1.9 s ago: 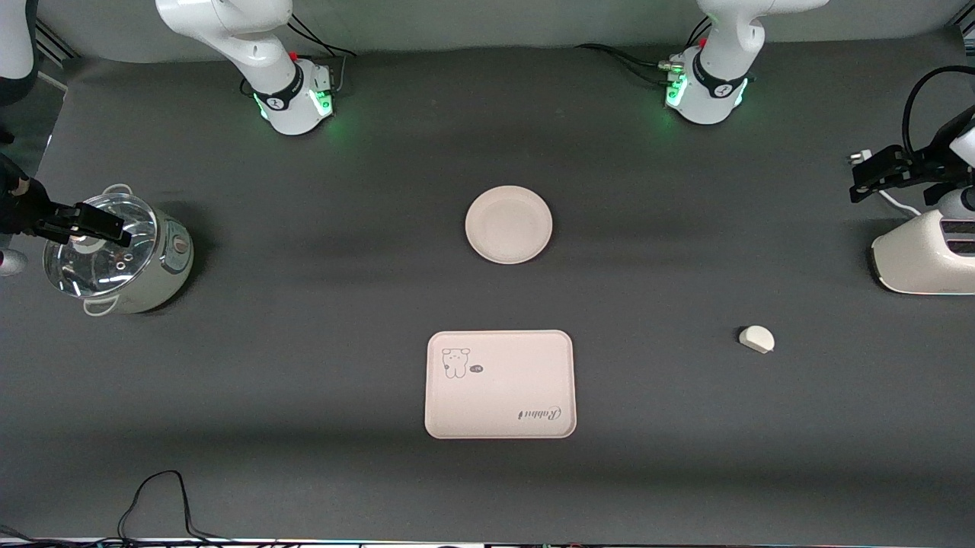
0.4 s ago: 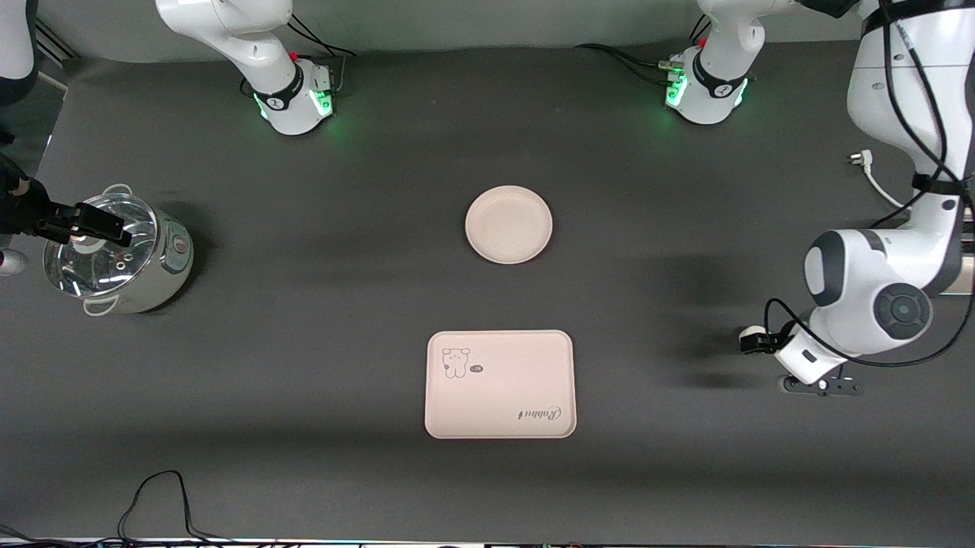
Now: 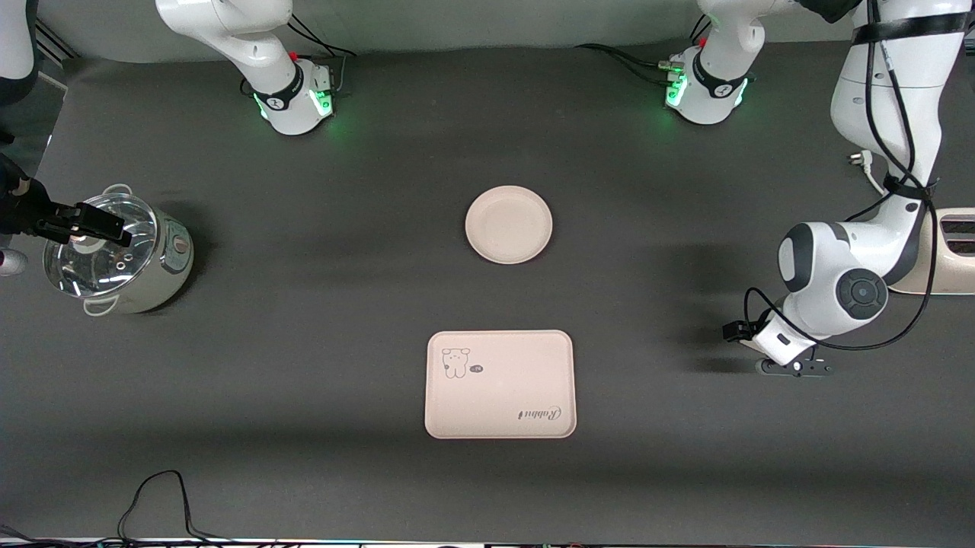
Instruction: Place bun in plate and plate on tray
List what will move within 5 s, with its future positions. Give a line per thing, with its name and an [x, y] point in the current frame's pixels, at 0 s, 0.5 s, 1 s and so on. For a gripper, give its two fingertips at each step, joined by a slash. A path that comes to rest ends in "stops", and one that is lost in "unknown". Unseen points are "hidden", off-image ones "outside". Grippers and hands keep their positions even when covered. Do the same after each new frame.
white bun: [757, 338] [757, 338] [756, 335] hidden hidden hidden hidden hidden hidden [507, 222] [507, 222]
robot's left gripper: [731, 338]/[772, 339] [742, 340]/[761, 340] [748, 332]/[752, 332] [695, 301]/[700, 301] [578, 244]/[582, 244] [531, 225]/[535, 224] [511, 220]/[514, 219] [503, 225]/[525, 217] [506, 240]/[546, 229] [620, 273]/[673, 272] [745, 263]/[807, 263]
robot's right gripper: [70, 238]/[126, 241] [70, 238]/[126, 241] [70, 238]/[126, 241] [70, 238]/[127, 241] [71, 238]/[127, 241] [71, 238]/[127, 241] [72, 238]/[128, 241] [72, 238]/[128, 241] [73, 238]/[128, 241] [93, 236]/[149, 236] [285, 172]/[342, 172]

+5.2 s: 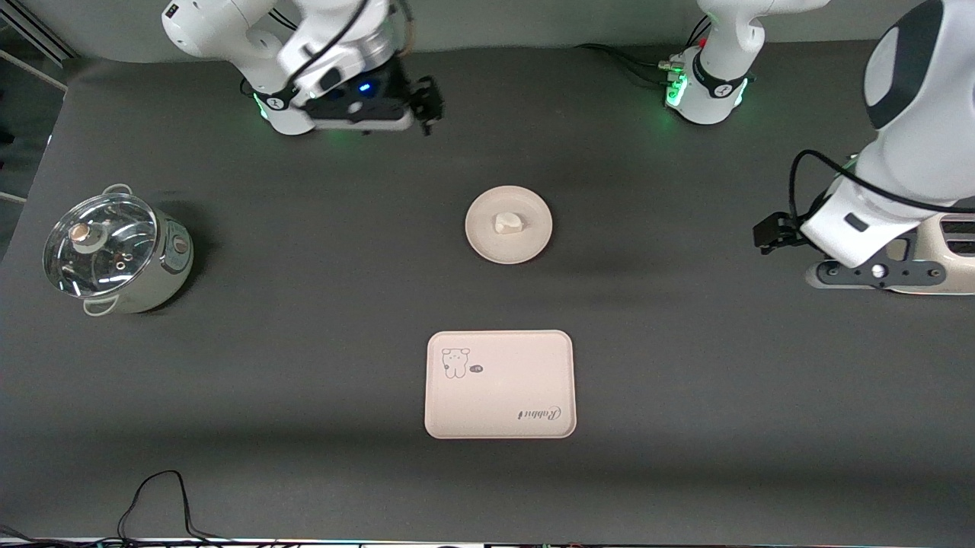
robot's left gripper: [766, 249]/[832, 248] [819, 237]/[885, 240] [822, 212]/[888, 214] [817, 205]/[881, 207] [818, 212]/[883, 214] [843, 218]/[908, 217] [842, 202]/[908, 201] [843, 200]/[908, 200] [843, 203]/[908, 202] [839, 208]/[903, 208] [837, 210]/[901, 209]
robot's right gripper: [370, 129]/[426, 130] [433, 139]/[484, 137] [441, 197]/[484, 194] [436, 219]/[474, 215] [444, 222]/[480, 221] [445, 220]/[480, 220] [458, 224]/[474, 224] [464, 224]/[470, 224] [468, 225]/[470, 225] [471, 215]/[472, 214] [475, 210]/[477, 210]

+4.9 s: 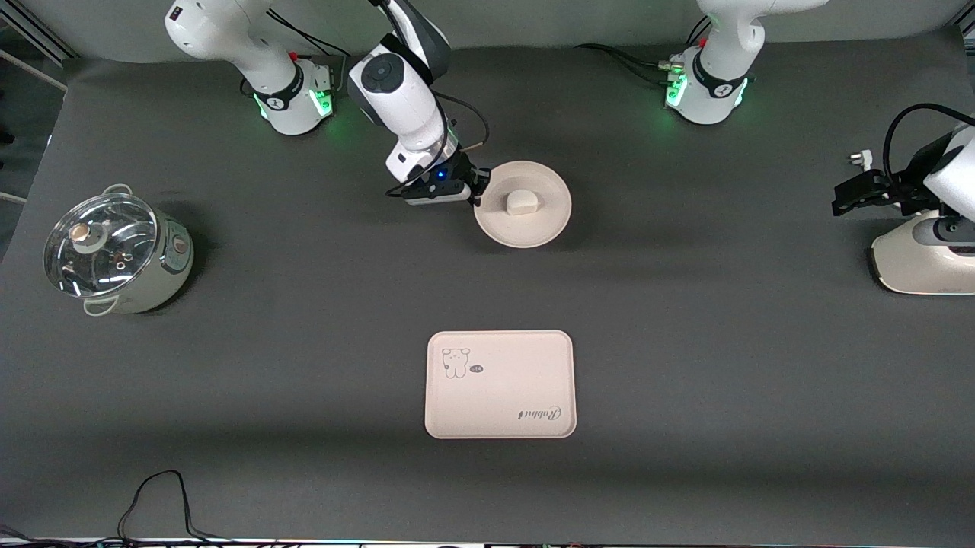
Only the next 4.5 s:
white bun: [523, 201] [512, 261] [522, 346] [516, 363] [509, 379] stops
round cream plate: [523, 204] [512, 264] [522, 349] [516, 366] [509, 382] stops
robot's right gripper: [476, 204]/[478, 204] [462, 264]/[464, 264] [469, 345]/[471, 345] [459, 375]/[461, 375] [462, 379]/[463, 379] [452, 379]/[477, 383] [411, 356]/[454, 362] [250, 273]/[300, 277] [95, 230]/[153, 227] [83, 235]/[140, 235]

